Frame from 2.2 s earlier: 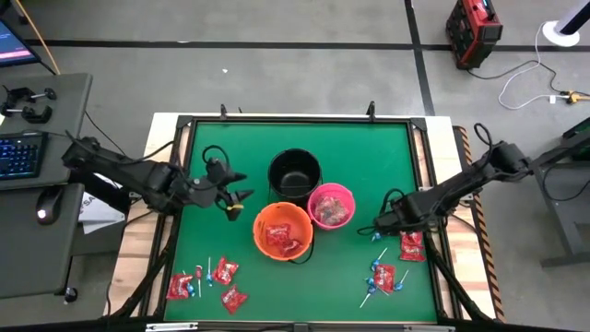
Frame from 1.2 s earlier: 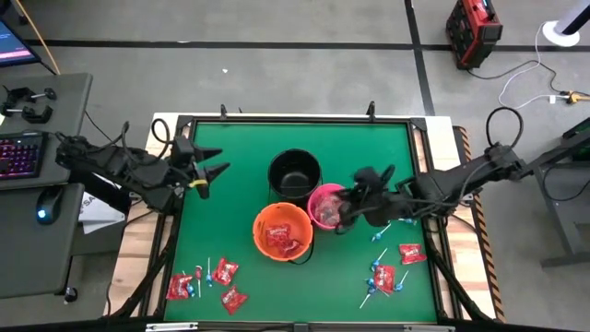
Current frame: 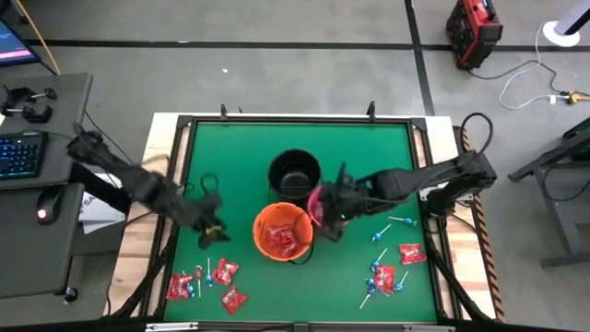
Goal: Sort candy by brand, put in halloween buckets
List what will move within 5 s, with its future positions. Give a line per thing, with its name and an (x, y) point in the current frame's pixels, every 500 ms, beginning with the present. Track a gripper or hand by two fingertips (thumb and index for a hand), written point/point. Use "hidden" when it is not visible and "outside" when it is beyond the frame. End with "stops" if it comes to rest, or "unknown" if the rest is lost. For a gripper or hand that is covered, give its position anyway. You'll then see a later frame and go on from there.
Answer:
red candy packet: (225, 271) (224, 273) (223, 265) (240, 238) (270, 224) (280, 235) stops
red candy packet: (412, 253) (412, 253) (412, 253) (412, 253) (412, 253) (412, 253) (411, 253) (407, 255) (365, 247) (306, 238) (290, 235)
robot's left gripper: (228, 227)/(231, 237) (217, 262)/(227, 269) (224, 265)/(229, 269) (239, 217)/(239, 217) (282, 217)/(283, 219) (272, 212)/(273, 225) (257, 198)/(261, 211) (248, 203)/(252, 216) (236, 200)/(241, 213) (238, 190)/(244, 201) (237, 195)/(242, 206)
robot's right gripper: (319, 219)/(326, 205) (352, 225)/(360, 214) (355, 226)/(364, 215) (364, 220)/(372, 209) (365, 218)/(374, 208) (385, 230)/(395, 222) (405, 249)/(418, 244) (400, 251)/(407, 249) (379, 241)/(380, 241) (303, 228)/(303, 228) (278, 235)/(281, 228)

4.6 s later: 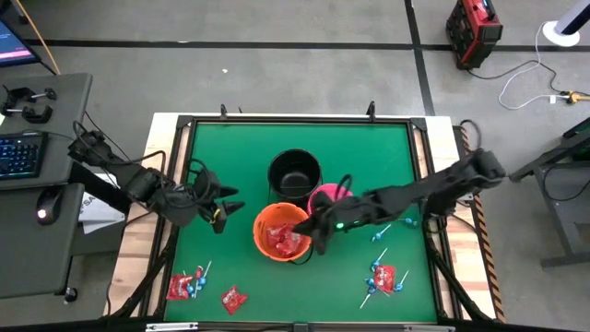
red candy packet: (233, 299) (233, 299) (233, 299) (235, 300) (248, 279) (265, 252) (279, 231) (282, 231) stops
robot's left gripper: (239, 192)/(245, 203) (236, 196)/(241, 207) (198, 247)/(207, 257) (232, 291)/(234, 305) (233, 290)/(235, 301) (245, 240)/(245, 241) (276, 225)/(276, 233) (259, 214)/(260, 229) (247, 178)/(252, 192) (247, 178)/(254, 192) (222, 150)/(228, 161)
robot's right gripper: (294, 229)/(294, 229) (280, 232)/(284, 221) (331, 221)/(336, 207) (342, 228)/(346, 213) (344, 228)/(346, 213) (362, 222)/(364, 206) (375, 221)/(383, 208) (384, 259)/(396, 250) (380, 274)/(394, 270) (381, 275)/(391, 270) (389, 238)/(390, 237)

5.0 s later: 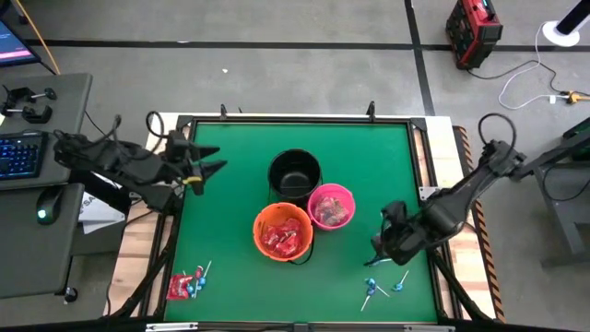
red candy packet: hidden (303, 228) (292, 230) (288, 234) (284, 239) stops
red candy packet: (179, 287) (179, 287) (179, 287) (179, 287) (179, 287) (179, 289) (179, 289) (198, 275) (223, 256) (247, 240) (271, 237)
robot's left gripper: (222, 150)/(228, 161) (228, 159)/(235, 171) (236, 182)/(242, 193) (183, 270)/(192, 282) (178, 277)/(186, 289) (186, 280)/(186, 281) (185, 278)/(189, 286) (180, 278)/(185, 289) (184, 285)/(184, 285) (250, 231)/(250, 231) (274, 226)/(275, 233)
robot's right gripper: (389, 238)/(390, 237) (307, 227)/(308, 225) (292, 227)/(296, 214) (315, 206)/(321, 191) (315, 206)/(321, 191) (315, 206)/(321, 191) (315, 206)/(321, 192) (315, 205)/(322, 191) (315, 205)/(322, 191) (315, 201)/(323, 188) (326, 203)/(334, 189)

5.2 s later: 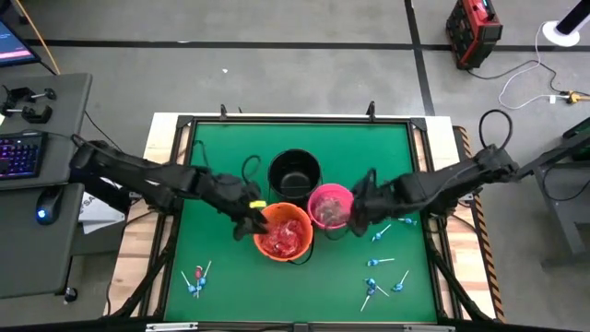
blue lollipop: (380, 234) hidden hidden hidden (335, 183) (300, 177) (295, 191) stops
robot's left gripper: (267, 225)/(268, 234) (259, 187)/(260, 196) (259, 189)/(261, 198) (250, 179)/(251, 188) (222, 139)/(225, 145) (237, 148)/(242, 154) (246, 182)/(250, 190) (195, 266)/(206, 270) (192, 267)/(202, 269) (187, 272)/(197, 274) (188, 275)/(198, 277)
robot's right gripper: (351, 215)/(362, 204) (375, 236)/(390, 235) (371, 234)/(385, 238) (375, 233)/(379, 233) (328, 187)/(331, 186) (296, 176)/(301, 174) (310, 172)/(320, 165) (348, 179)/(361, 171) stops

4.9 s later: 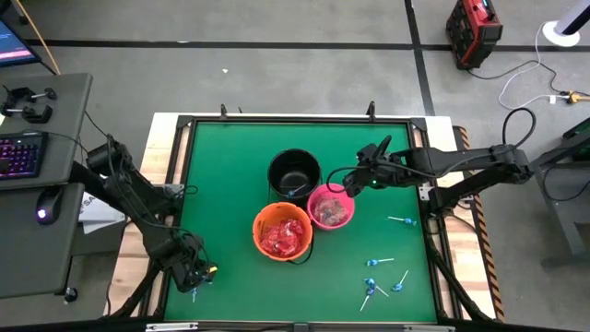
red lollipop: (196, 282) hidden hidden (198, 283) hidden (206, 258) (260, 202) (290, 176) (294, 177) (296, 178) (292, 175)
blue lollipop: (189, 286) hidden hidden hidden hidden (185, 266) stops
robot's left gripper: (188, 273)/(197, 276) (189, 278)/(198, 282) (193, 276)/(199, 283) (192, 277)/(198, 283) (196, 278)/(198, 280) (204, 260)/(204, 260) (263, 213)/(263, 213) (288, 174)/(289, 175) (284, 175)/(286, 182) (267, 166)/(267, 173) (268, 165)/(268, 172)
robot's right gripper: (346, 177)/(358, 170) (346, 177)/(358, 170) (346, 176)/(359, 169) (346, 176)/(359, 169) (346, 176)/(359, 169) (346, 176)/(359, 169) (334, 169)/(346, 164) (329, 165)/(341, 160) (341, 179)/(351, 173) (399, 234)/(411, 224) (405, 227)/(414, 215)

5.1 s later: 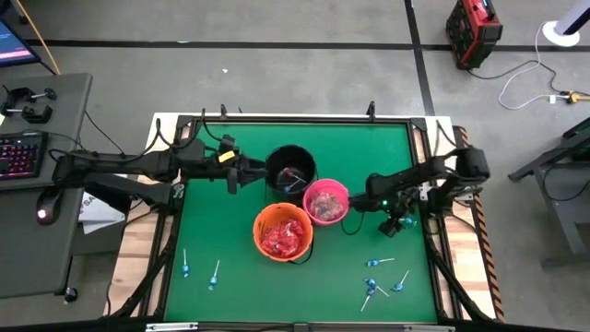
blue lollipop: (405, 220) (405, 220) hidden hidden hidden hidden hidden hidden (291, 178) stops
person's hand: outside outside outside outside outside outside outside (450, 46)/(453, 54) (352, 41)/(355, 48) (251, 23)/(255, 29) (183, 11)/(188, 16)
robot's left gripper: (268, 165)/(268, 172) (268, 166)/(268, 173) (268, 167)/(268, 173) (266, 167)/(264, 173) (252, 157)/(247, 164) (254, 165)/(251, 171) (247, 212)/(249, 219) (219, 236)/(228, 241) (203, 286)/(213, 288) (207, 280)/(218, 282) (213, 279)/(214, 280)
robot's right gripper: (406, 228)/(414, 215) (408, 226)/(411, 218) (412, 225)/(414, 220) (413, 222)/(413, 220) (400, 226)/(401, 224) (321, 203)/(322, 201) (287, 168)/(290, 164) (290, 161)/(299, 150) (305, 167)/(313, 154) stops

